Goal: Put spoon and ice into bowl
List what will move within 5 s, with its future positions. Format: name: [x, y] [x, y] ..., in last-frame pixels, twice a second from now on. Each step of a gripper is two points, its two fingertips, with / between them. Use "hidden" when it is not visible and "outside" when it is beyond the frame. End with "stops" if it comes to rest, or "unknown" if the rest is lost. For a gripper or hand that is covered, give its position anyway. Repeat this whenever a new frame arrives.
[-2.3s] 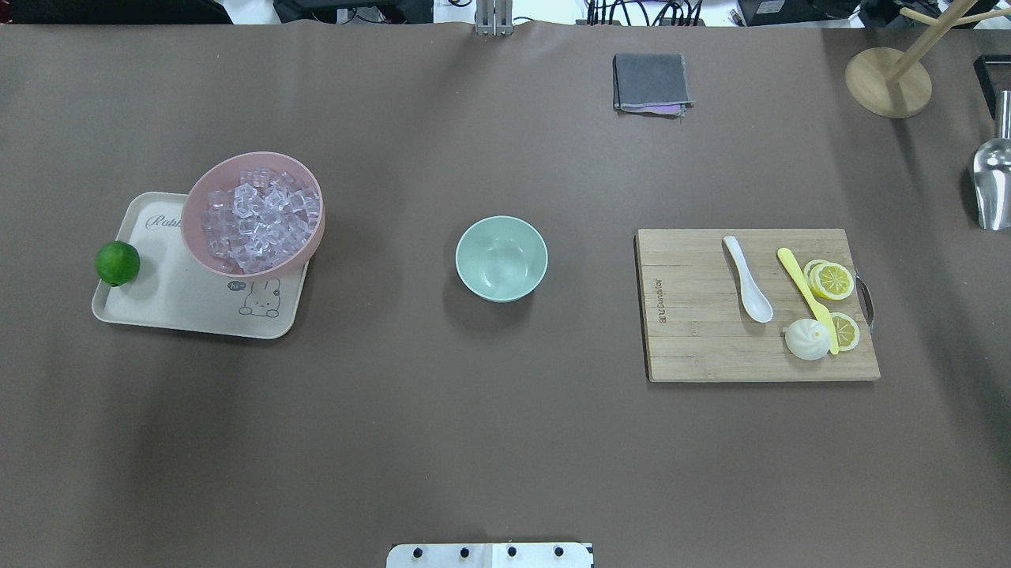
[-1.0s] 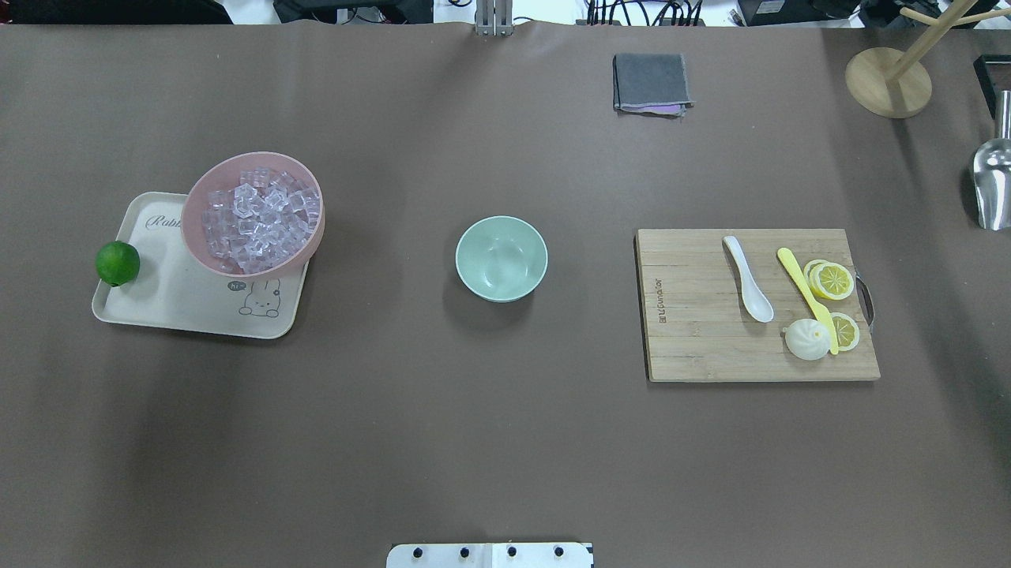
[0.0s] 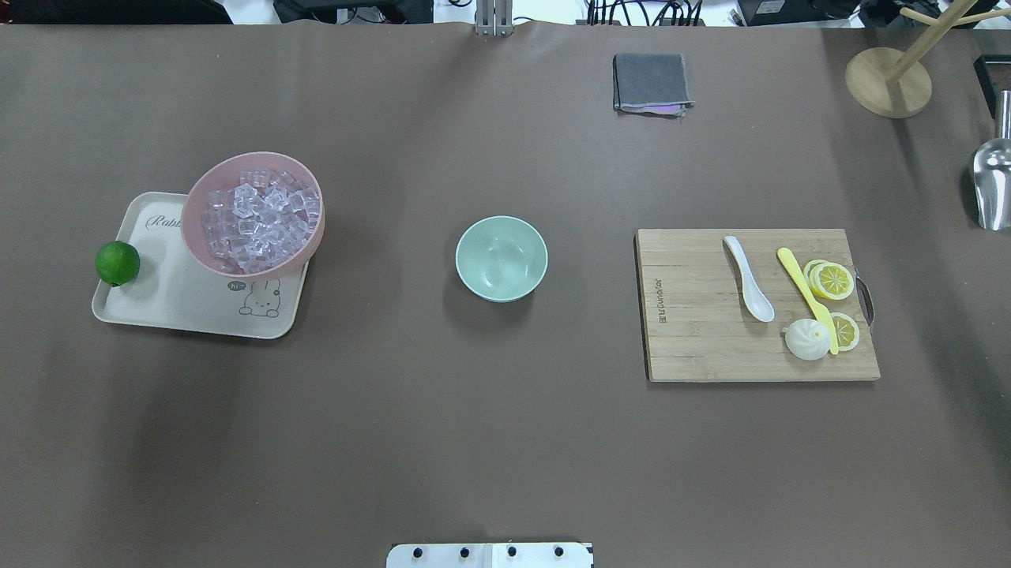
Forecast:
robot's left gripper: outside outside outside outside outside/[20, 119] [27, 114]/[84, 106] [156, 150]/[215, 151] [217, 172]/[276, 179] [220, 178]/[275, 188] [226, 185]/[277, 194] [231, 195]/[279, 204]
robot's right gripper: outside outside outside outside [1009, 149]/outside [1002, 149]/outside [991, 152]/outside [979, 159]/outside [963, 160]/outside [951, 161]/[1005, 166] [949, 161]/[1003, 166]

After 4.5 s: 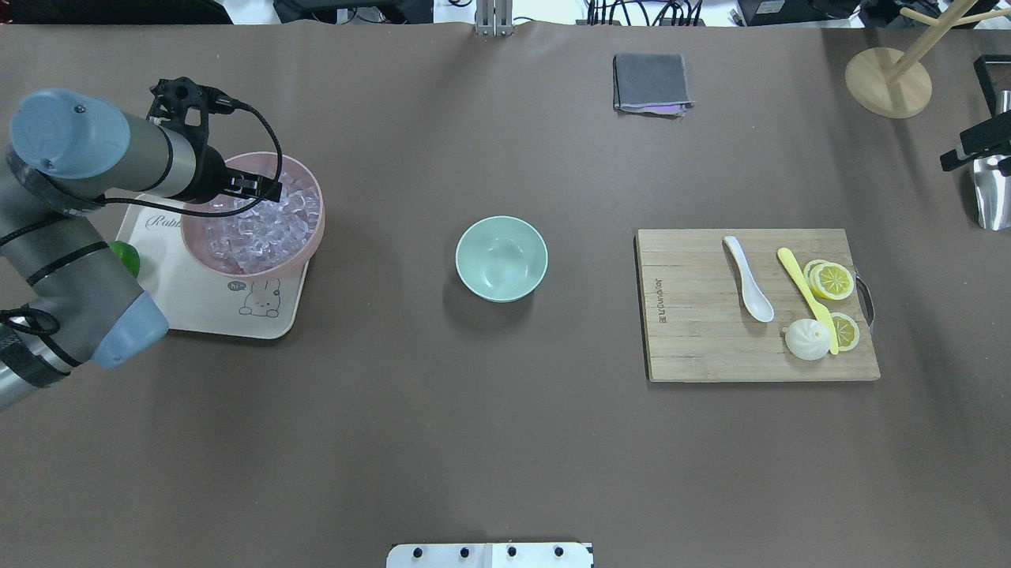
clear ice cube: [275, 199] [275, 199] [275, 199] [274, 198] [272, 196] [271, 192] [264, 176] [258, 150] [348, 159] [397, 185] [413, 193]
robot's left gripper: [227, 185]/[277, 195] [231, 195]/[279, 204] [231, 197]/[277, 206] [242, 198]/[275, 205] [254, 198]/[272, 202] [257, 196]/[275, 200] [253, 178]/[271, 181] [259, 134]/[278, 134] [345, 148]/[364, 144] [391, 185]/[410, 182] [406, 191]/[424, 188]
robot's right gripper: [951, 161]/[1005, 166] [949, 161]/[1003, 166] [944, 161]/[998, 166] [942, 160]/[997, 166] [940, 161]/[995, 167] [938, 161]/[992, 167] [912, 161]/[966, 165] [828, 182]/[882, 188] [745, 216]/[800, 216] [721, 256]/[770, 251] [721, 266]/[765, 260]

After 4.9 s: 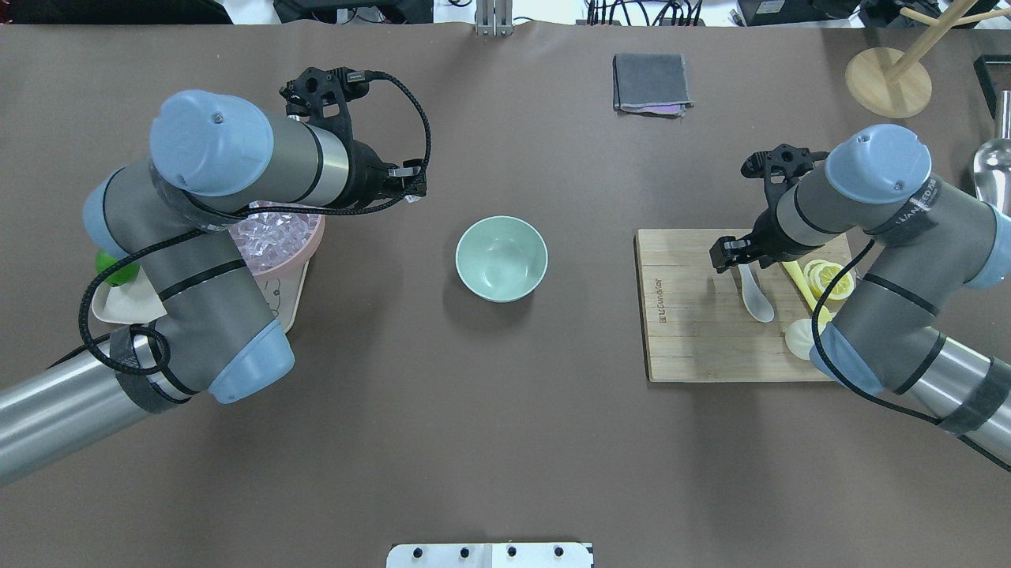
white ceramic spoon: [750, 282] [750, 282] [746, 280] [728, 251] [704, 228] [673, 222] [636, 222] [597, 220] [532, 211] [496, 221] [493, 241]
clear ice cube: [412, 192] [419, 195] [427, 203] [468, 233] [501, 253] [511, 264] stops
robot's left gripper: [404, 191]/[423, 188] [412, 193]/[431, 190] [416, 200]/[435, 197] [444, 237]/[463, 235] [478, 252]/[496, 250] [479, 251]/[512, 249] [417, 219]/[478, 222] [259, 130]/[325, 146] [164, 111]/[231, 127] [144, 98]/[213, 112] [113, 58]/[185, 70]
robot's right gripper: [721, 266]/[765, 260] [722, 261]/[753, 257] [732, 254]/[741, 252] [720, 221]/[729, 220] [690, 196]/[700, 196] [661, 188]/[672, 189] [628, 189]/[639, 190] [574, 182]/[585, 184] [509, 169]/[520, 171] [492, 186]/[503, 188] [494, 201]/[506, 202]

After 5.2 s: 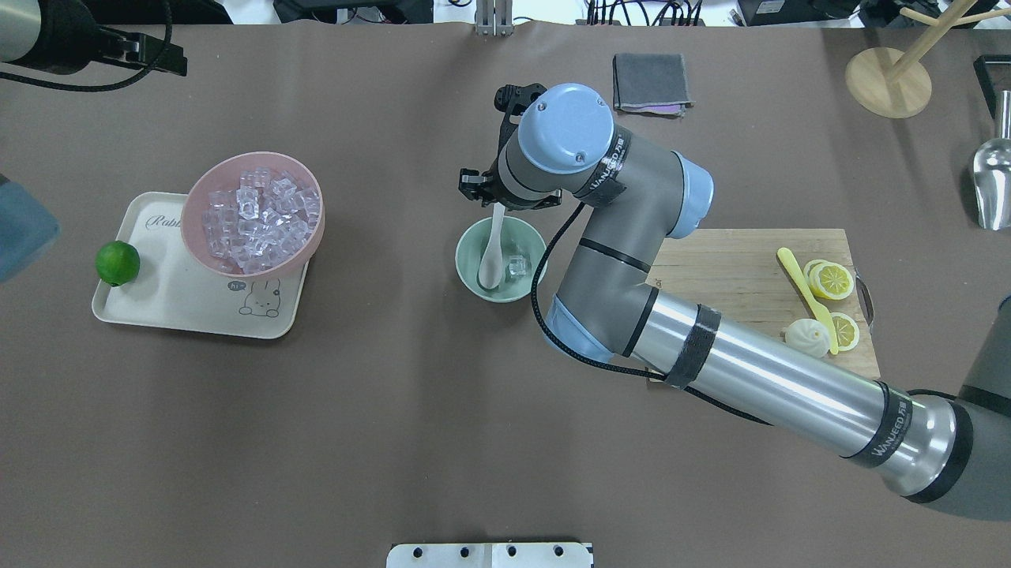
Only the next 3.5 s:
robot's left gripper: [103, 52]/[175, 63] [61, 64]/[135, 74] outside/[4, 87] outside outside outside outside outside
robot's right gripper: [487, 197]/[517, 202] [581, 160]/[642, 160] [760, 122]/[822, 113] [952, 112]/outside outside outside outside outside

